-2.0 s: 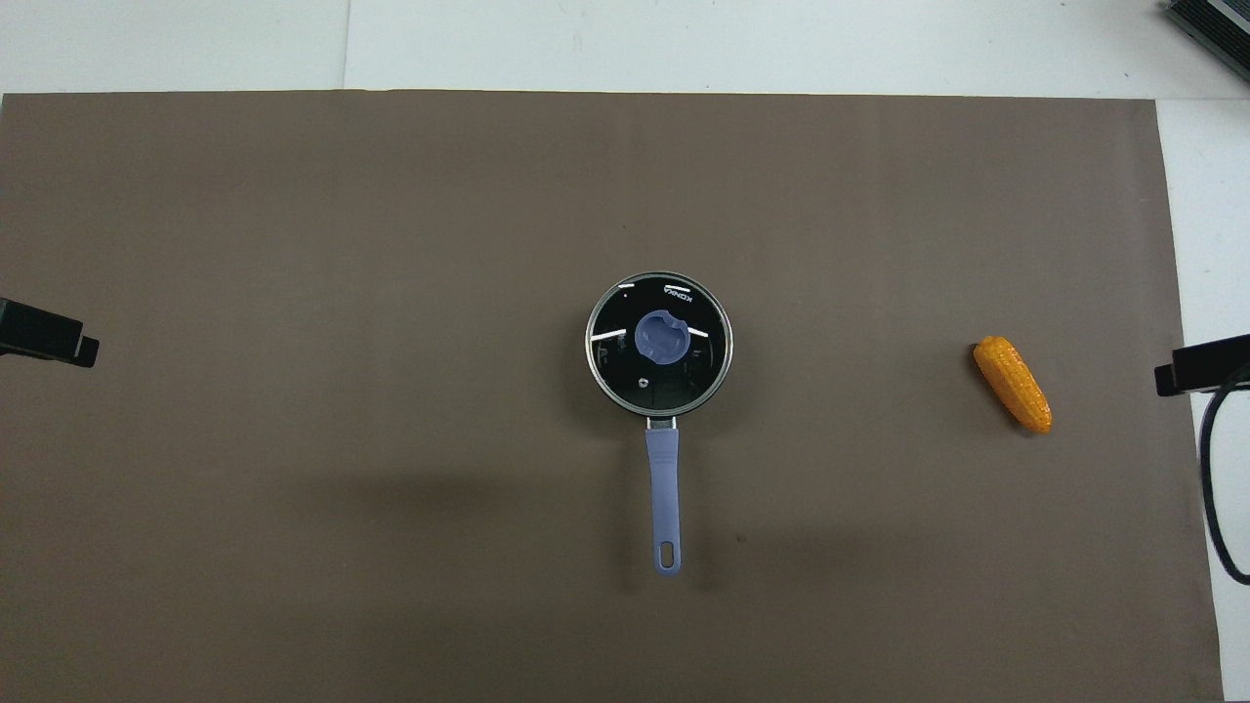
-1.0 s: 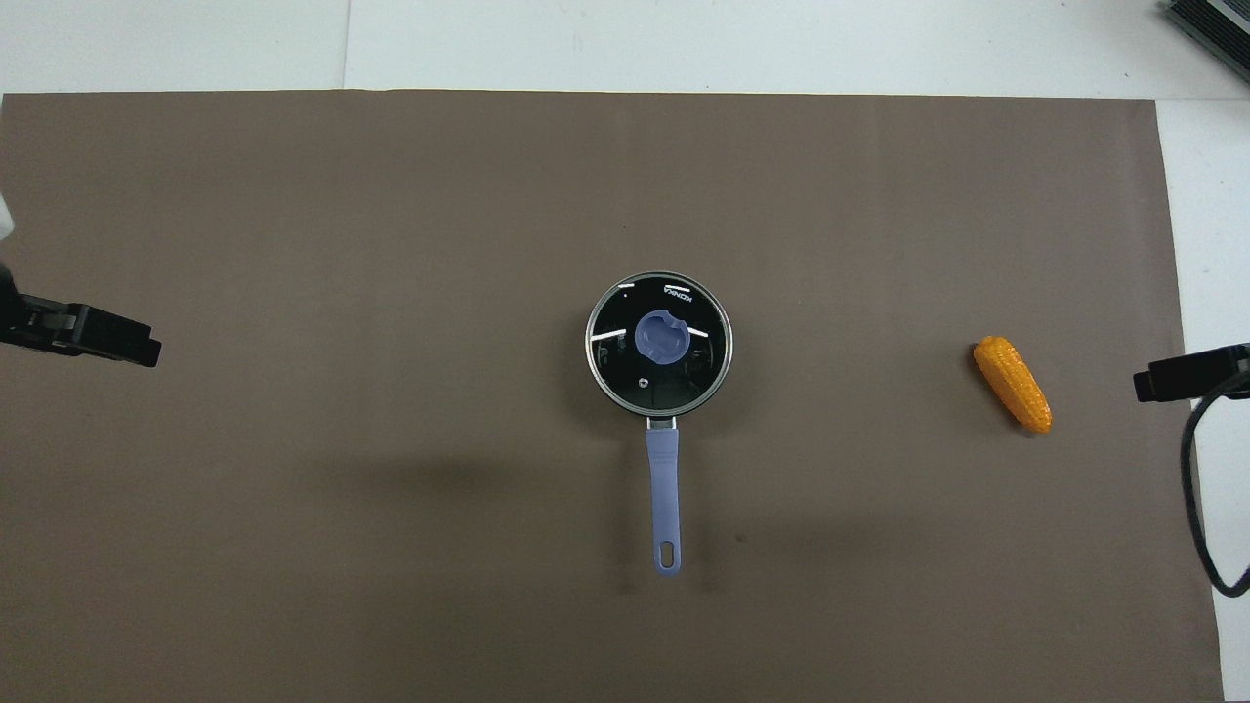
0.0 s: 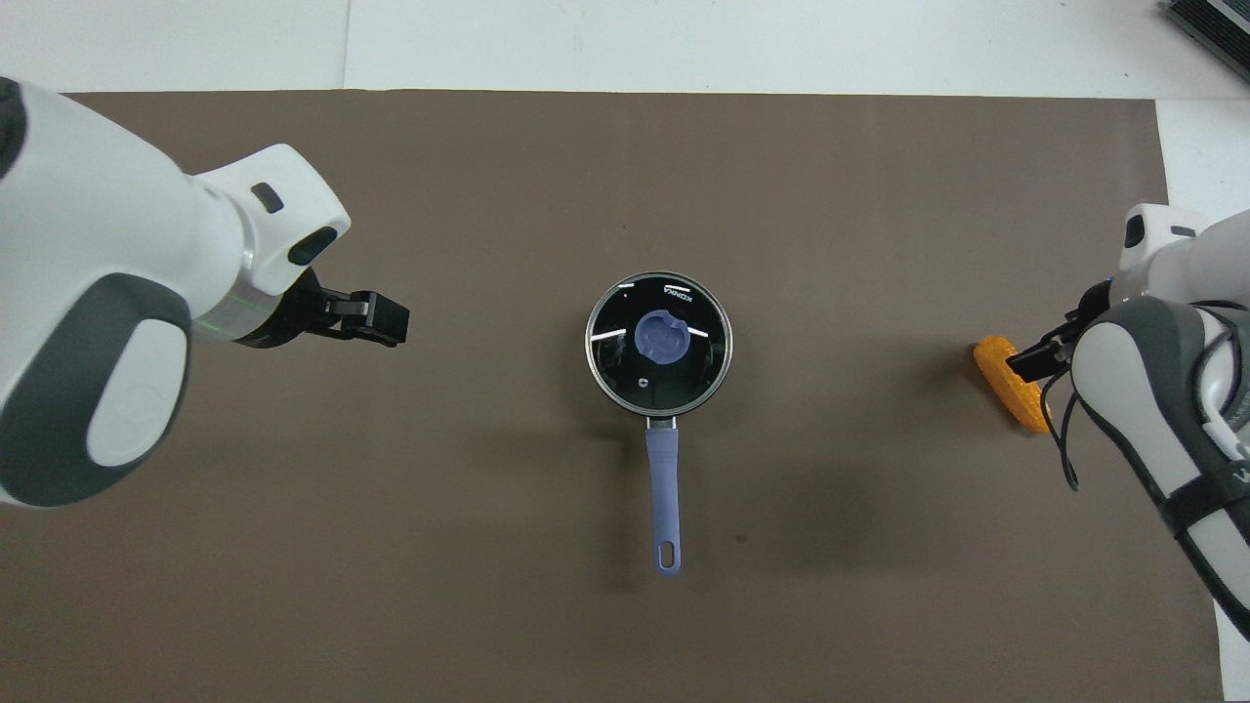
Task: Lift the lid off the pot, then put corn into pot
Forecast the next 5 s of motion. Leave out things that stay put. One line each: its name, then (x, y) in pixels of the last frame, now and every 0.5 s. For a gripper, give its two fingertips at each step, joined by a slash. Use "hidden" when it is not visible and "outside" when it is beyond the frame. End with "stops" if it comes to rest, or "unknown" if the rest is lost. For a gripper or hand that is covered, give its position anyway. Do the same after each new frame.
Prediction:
glass lid with blue knob: (660, 344) (660, 344) (660, 344) (660, 344) (660, 344) (660, 344) (656, 338) (644, 325) (577, 315) (448, 320) (337, 330)
yellow corn cob: (1012, 383) (1012, 383) (1012, 383) (1015, 380) (1022, 371) (1028, 362) (1029, 351) (1024, 335) (970, 327) (838, 328) (703, 328)
robot's left gripper: (385, 329)/(289, 321) (502, 327)/(411, 328) (647, 351)/(565, 358) (686, 335)/(607, 346) (693, 343)/(618, 354) (686, 330)/(612, 339) (685, 329)/(634, 335) (683, 309)/(629, 317) (601, 295)/(543, 296) (456, 299)/(399, 292) (347, 314)/(294, 303)
robot's right gripper: (1070, 321)/(1015, 362) (1034, 350)/(988, 391) (1028, 353)/(989, 393) (1012, 368)/(995, 384) (1029, 349)/(1009, 363) (1028, 341)/(1006, 354) (1028, 342)/(1006, 354) (1032, 328)/(1007, 339) (987, 307)/(956, 314) (842, 323)/(809, 325) (702, 319)/(672, 320)

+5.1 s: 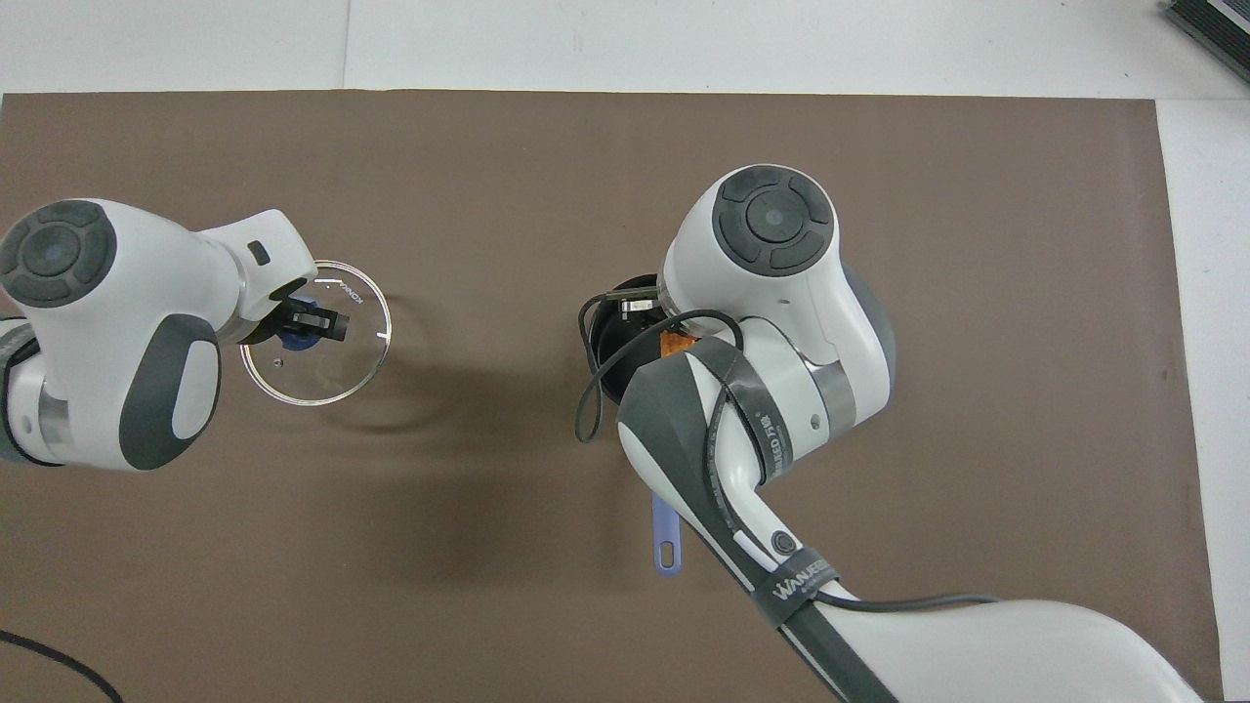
glass lid with blue knob: (314, 332) (258, 351) (260, 369) stops
yellow corn cob: (676, 328) (654, 344) stops
robot's left gripper: (330, 320)/(278, 308) (266, 340)/(217, 328) (266, 360)/(219, 349) (272, 358)/(202, 342) (264, 319)/(188, 309) (259, 296)/(169, 292) (220, 301)/(121, 297) (188, 302)/(83, 299) (151, 313)/(45, 316) (150, 332)/(42, 333) (151, 333)/(43, 333)
robot's right gripper: (692, 320)/(662, 321) (668, 333)/(639, 334) (669, 336)/(642, 337) (671, 340)/(639, 341) (689, 333)/(619, 336) (820, 281)/(736, 271) (1045, 311)/(942, 293) outside/(1178, 362) outside/(1156, 381) outside/(1169, 401) outside/(1161, 388)

